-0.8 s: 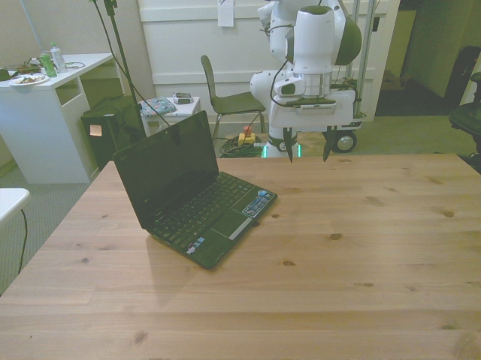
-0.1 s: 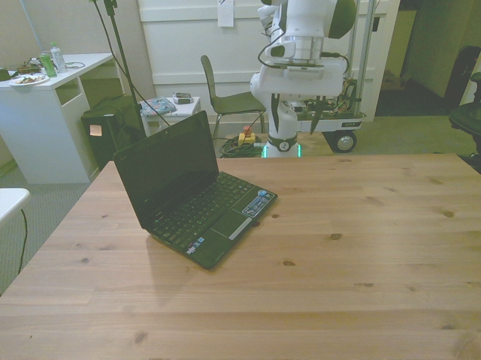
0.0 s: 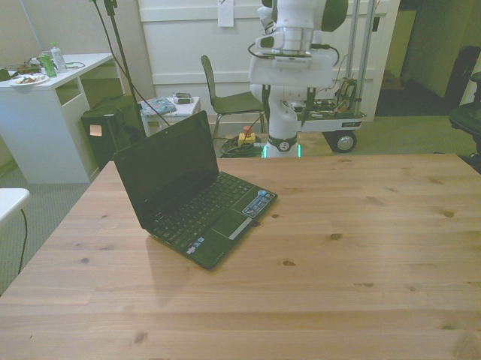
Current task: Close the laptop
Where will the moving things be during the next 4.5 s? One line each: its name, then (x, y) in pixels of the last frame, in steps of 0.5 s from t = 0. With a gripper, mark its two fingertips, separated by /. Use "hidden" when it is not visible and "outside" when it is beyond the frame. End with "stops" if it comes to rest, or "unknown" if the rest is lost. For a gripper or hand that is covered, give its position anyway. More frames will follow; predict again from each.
black laptop: (192, 193) (192, 193) (192, 193) (192, 193) (192, 193) (192, 193) (192, 193) (199, 202) (205, 210) (212, 218)
robot gripper: (268, 124)/(302, 125) (195, 96)/(225, 99) (154, 86)/(177, 89) (142, 104)/(162, 108) (137, 117)/(153, 121) (143, 124)/(155, 126) (150, 130)/(156, 131) (163, 158)/(168, 159) (176, 186)/(180, 187) (189, 214)/(192, 214)

